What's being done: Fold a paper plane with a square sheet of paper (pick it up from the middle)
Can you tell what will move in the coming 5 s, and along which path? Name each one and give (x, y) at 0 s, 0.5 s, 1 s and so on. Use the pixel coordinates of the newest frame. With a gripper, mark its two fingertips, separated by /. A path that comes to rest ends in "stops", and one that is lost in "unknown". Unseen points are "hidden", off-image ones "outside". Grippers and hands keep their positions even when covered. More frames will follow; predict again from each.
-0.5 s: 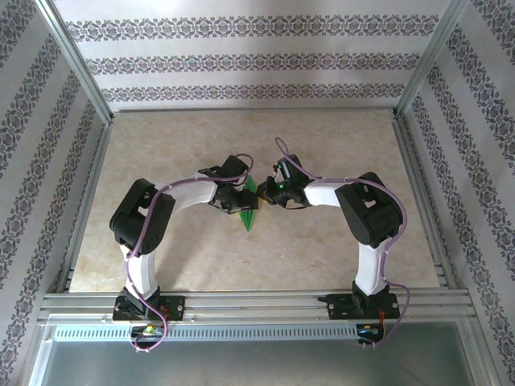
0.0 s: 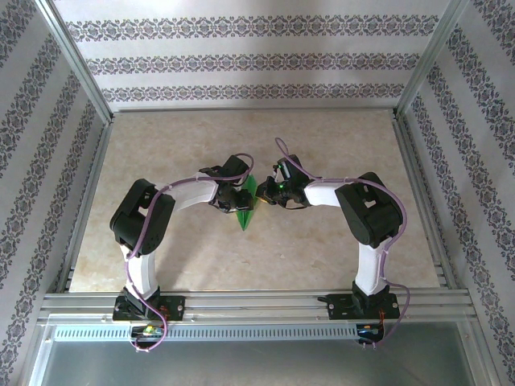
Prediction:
green paper plane: (247, 199) (247, 197) (246, 196) (245, 195) (246, 194) (245, 193) (241, 192) (239, 189) (237, 186) (239, 169) (240, 160)
robot's left gripper: (240, 210)/(249, 209) (238, 207)/(247, 206) (241, 202)/(248, 201) (240, 204)/(246, 204) (241, 201)/(245, 201) (240, 204)/(245, 204) (237, 201)/(239, 201) (233, 197)/(237, 197) (234, 201)/(237, 201) (238, 170)/(240, 170) (242, 162)/(243, 162)
robot's right gripper: (256, 195)/(258, 196) (256, 195)/(258, 196) (256, 195)/(258, 196) (256, 195)/(258, 196) (258, 185)/(266, 190) (262, 185)/(270, 190) (268, 182)/(280, 189) (294, 177)/(320, 183) (304, 179)/(330, 185) stops

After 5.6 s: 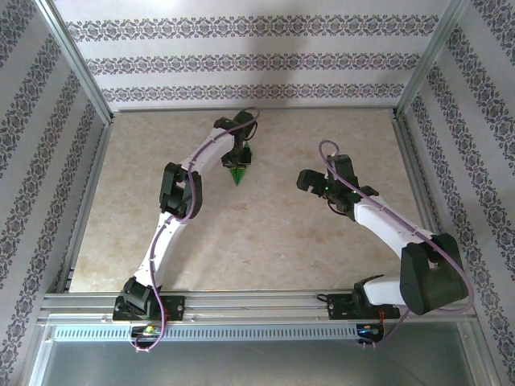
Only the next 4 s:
robot's left gripper: (235, 167)/(239, 167) (233, 168)/(240, 168) (231, 168)/(240, 168) (232, 167)/(240, 167) (231, 160)/(243, 160) (213, 144)/(229, 143) (138, 180)/(168, 171) (134, 192)/(163, 186) (149, 183)/(177, 182)
robot's right gripper: (304, 179)/(328, 187) (303, 179)/(328, 187) (303, 179)/(327, 187) (302, 179)/(326, 188) (302, 179)/(326, 188) (309, 167)/(335, 175) (340, 164)/(370, 171) (339, 176)/(368, 179) (333, 174)/(360, 174)

